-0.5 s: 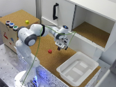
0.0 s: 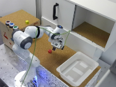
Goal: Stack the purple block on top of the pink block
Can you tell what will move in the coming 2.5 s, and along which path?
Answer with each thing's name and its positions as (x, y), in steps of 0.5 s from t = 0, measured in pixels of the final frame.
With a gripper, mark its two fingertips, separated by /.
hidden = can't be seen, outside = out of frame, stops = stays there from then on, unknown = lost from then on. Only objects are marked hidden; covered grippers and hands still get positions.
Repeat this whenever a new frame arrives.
purple block: (54, 49) (51, 49) (49, 49) stops
gripper: (57, 47)/(54, 46) (52, 47)/(50, 46) (52, 47)/(49, 46) (52, 48)/(50, 47) (54, 48)/(49, 45) (52, 43)/(46, 41)

